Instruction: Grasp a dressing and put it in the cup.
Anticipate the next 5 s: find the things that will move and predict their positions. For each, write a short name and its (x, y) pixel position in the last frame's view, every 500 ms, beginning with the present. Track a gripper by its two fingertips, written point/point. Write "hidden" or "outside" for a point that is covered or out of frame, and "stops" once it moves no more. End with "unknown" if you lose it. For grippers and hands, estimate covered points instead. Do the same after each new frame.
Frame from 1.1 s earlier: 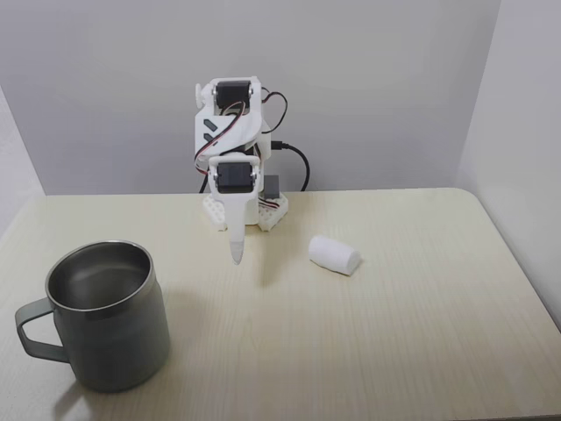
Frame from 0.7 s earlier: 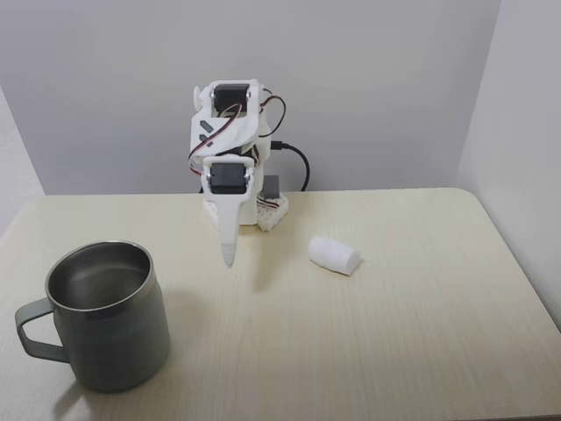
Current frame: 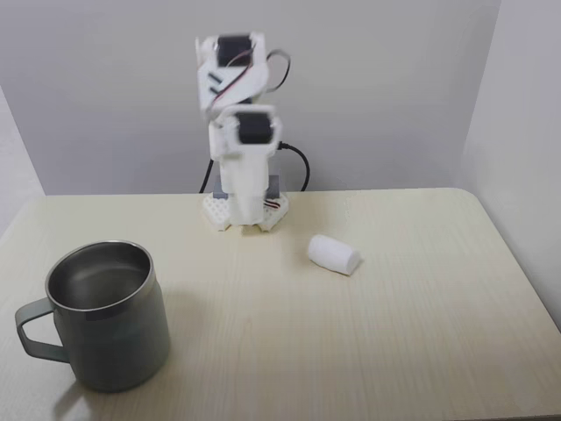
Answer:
white rolled dressing: (334, 255) (334, 255) (335, 255) (338, 254) (331, 232) (288, 179) (146, 152) (86, 247) (94, 277) (107, 302) (116, 319)
white robot gripper: (259, 204)/(249, 210) (344, 194)/(303, 199) (369, 216)/(322, 232) (359, 243)/(325, 264) (346, 232)/(323, 246) (295, 184)/(280, 191) (133, 166)/(146, 161) (68, 259)/(86, 247) (70, 266)/(89, 255) (77, 266)/(95, 256) (82, 267)/(100, 257)

